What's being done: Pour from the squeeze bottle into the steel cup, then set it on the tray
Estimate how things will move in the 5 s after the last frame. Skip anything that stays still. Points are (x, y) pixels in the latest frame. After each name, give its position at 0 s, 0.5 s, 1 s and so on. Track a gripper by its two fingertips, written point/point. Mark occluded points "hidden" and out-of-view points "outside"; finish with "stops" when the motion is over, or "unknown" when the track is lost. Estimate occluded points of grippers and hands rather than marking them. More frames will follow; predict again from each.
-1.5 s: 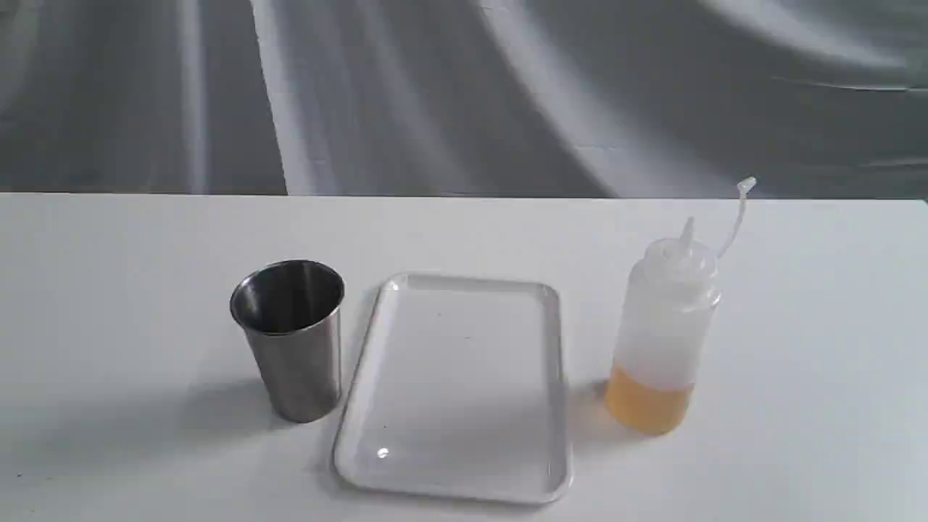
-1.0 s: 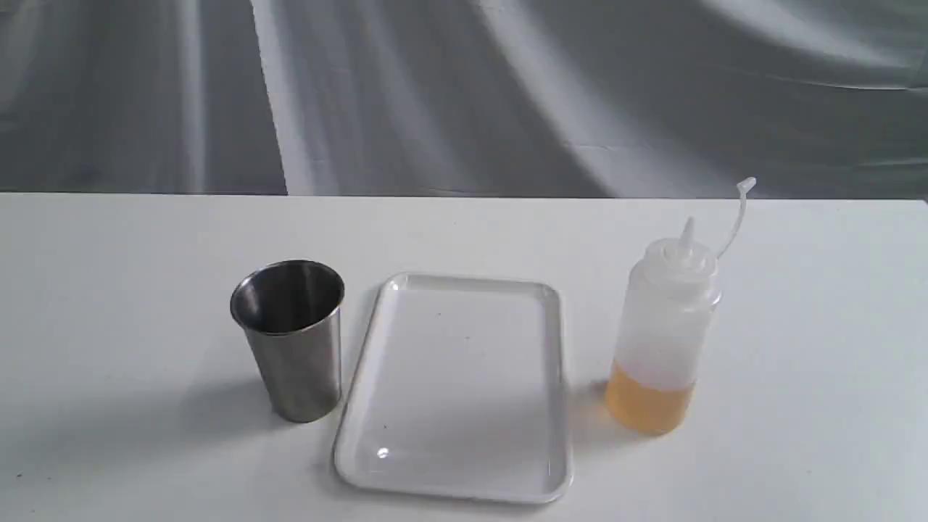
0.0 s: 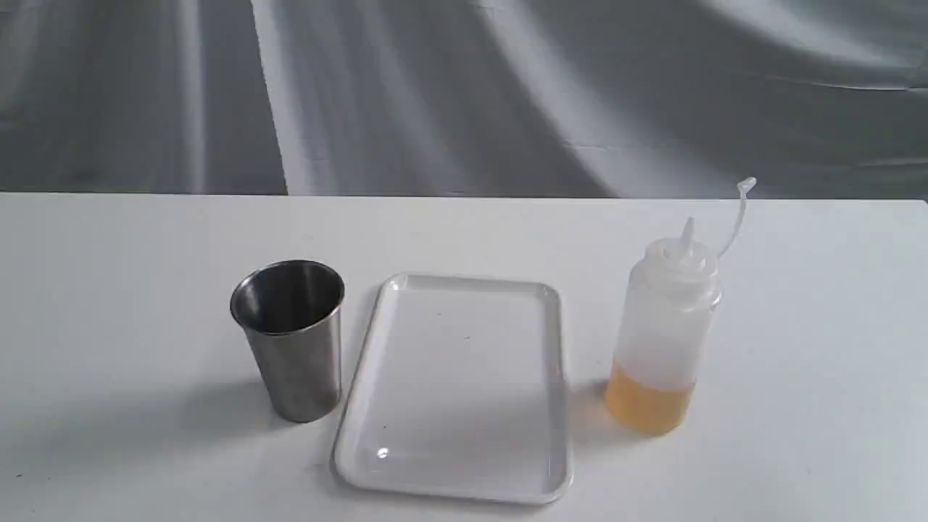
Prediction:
robot's right gripper: outside outside outside outside outside outside outside outside (778, 223)/(778, 223) (725, 346)/(725, 346) (689, 395)/(689, 395)

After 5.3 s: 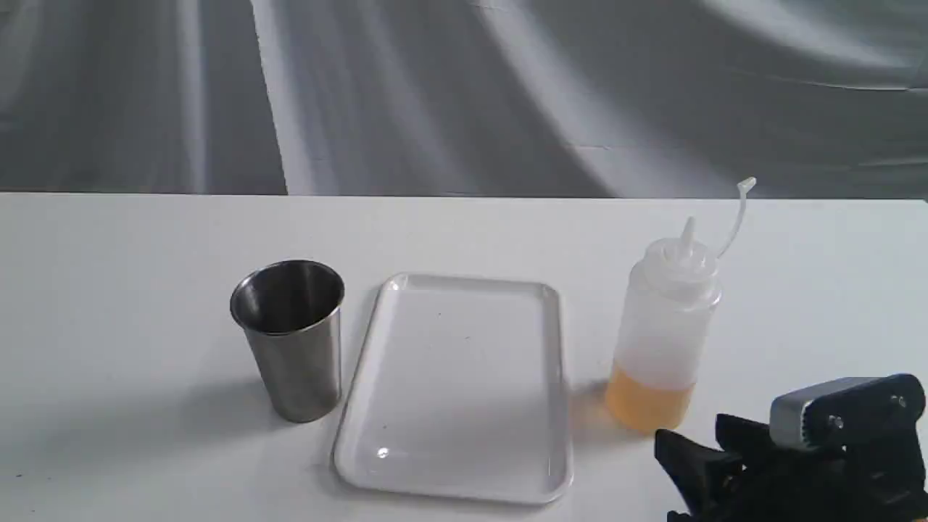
translucent squeeze bottle with amber liquid: (664, 335) (664, 335) (664, 335) (664, 335) (664, 335) (664, 335) (664, 335) (667, 336) (670, 337) (695, 262) (690, 135)
robot's right gripper: (664, 438)/(719, 422) (630, 427)/(746, 385) (635, 365)/(757, 330) (620, 413)/(733, 377) (599, 395)/(707, 362) (602, 382)/(710, 355) (593, 354)/(700, 331) (595, 357)/(700, 337) (613, 354)/(683, 341) (629, 280)/(707, 260) (636, 155)/(725, 125)

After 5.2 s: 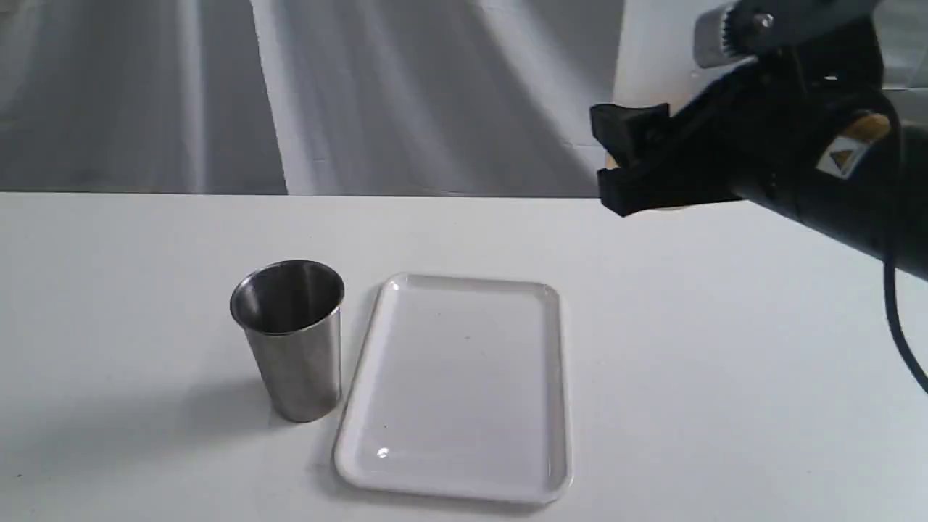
translucent squeeze bottle with amber liquid: (676, 83) (606, 114) (536, 146) (488, 169) (473, 179) (465, 180) (460, 162) (464, 100) (449, 153) (459, 181) (489, 183)
robot's right gripper: (603, 119)/(691, 83) (533, 150)/(613, 111) (519, 215)/(592, 170) (499, 217)/(550, 153) (486, 238)/(526, 169) (483, 225)/(514, 154) (478, 214)/(537, 161) (402, 139)/(485, 99) (373, 210)/(444, 170) (429, 245)/(491, 197) (492, 227)/(552, 175)

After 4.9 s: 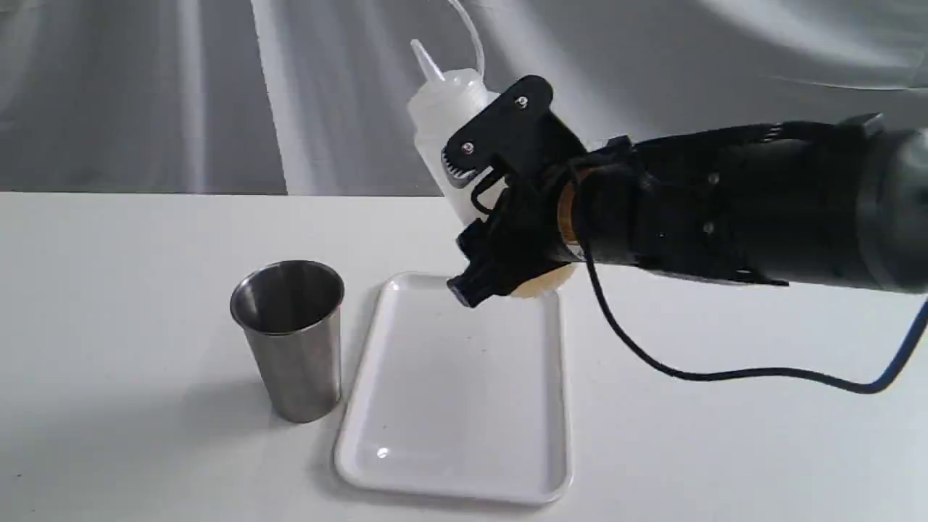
translucent squeeze bottle with amber liquid: (490, 181) (483, 188) (458, 181) (445, 193) (443, 198) (440, 203) (439, 199) (438, 194) (438, 190) (436, 178) (432, 165)
robot's right gripper: (468, 242)/(528, 190) (484, 243)/(533, 178) (475, 239)/(506, 166) (481, 226)/(492, 149) (480, 228)/(476, 151) (487, 226)/(469, 150) (494, 223)/(467, 149) (489, 199)/(454, 127) (491, 197)/(452, 128) (491, 196)/(451, 127) (484, 176)/(445, 104)

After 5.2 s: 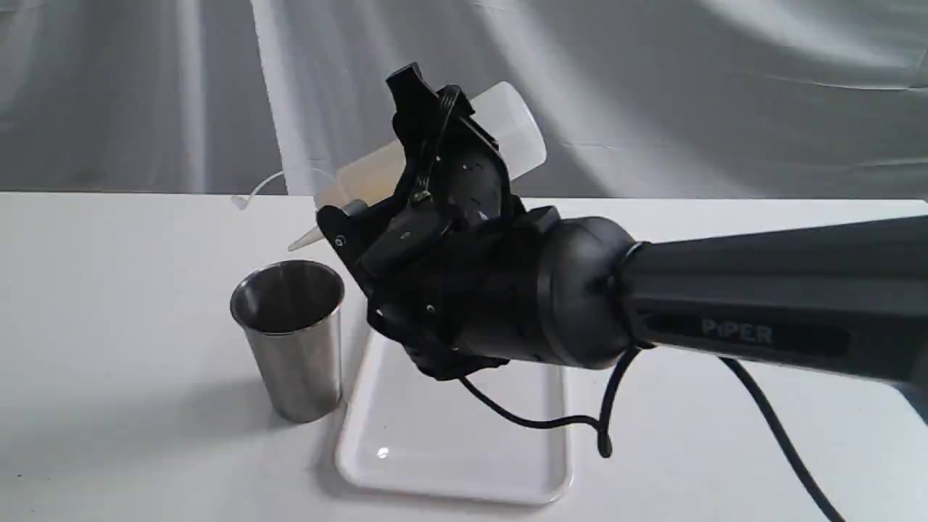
translucent squeeze bottle with amber liquid: (432, 164) (426, 160) (455, 168) (515, 144) (512, 130) (494, 152) (476, 185) (462, 241) (468, 287) (473, 307) (477, 319)
robot's right gripper: (486, 175)/(447, 103) (474, 183)/(463, 103) (460, 221)/(512, 158) (472, 183)/(558, 178) (470, 156)/(555, 168) (427, 204)/(503, 179) (404, 213)/(475, 175) (401, 292)/(464, 247) (415, 323)/(476, 281) (424, 343)/(484, 304) (424, 347)/(485, 308)

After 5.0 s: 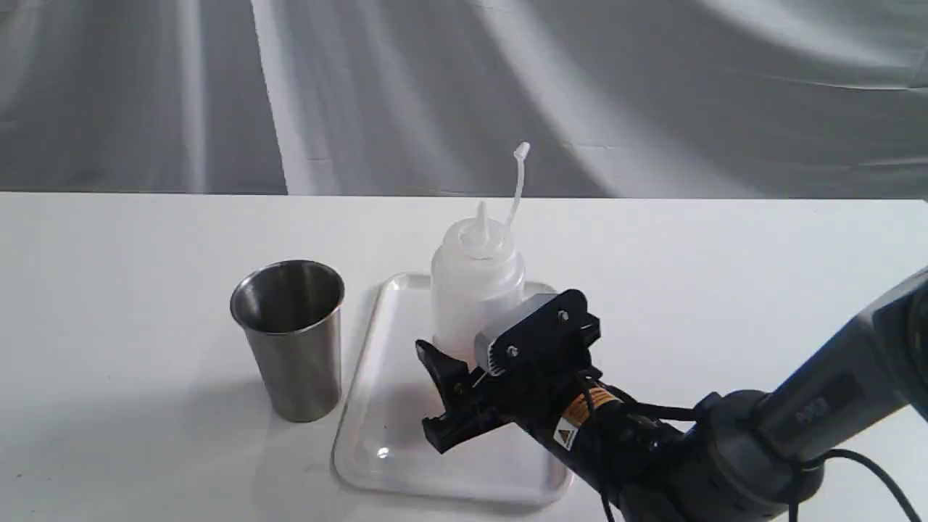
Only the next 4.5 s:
robot's right gripper: (424, 347)/(485, 308) (427, 362)/(486, 322) (429, 364)/(488, 324) (431, 369)/(489, 330) (432, 363)/(491, 325) (422, 361)/(500, 312) (420, 360)/(502, 311) (418, 361)/(503, 310) (414, 363)/(507, 309) (431, 367)/(527, 315)

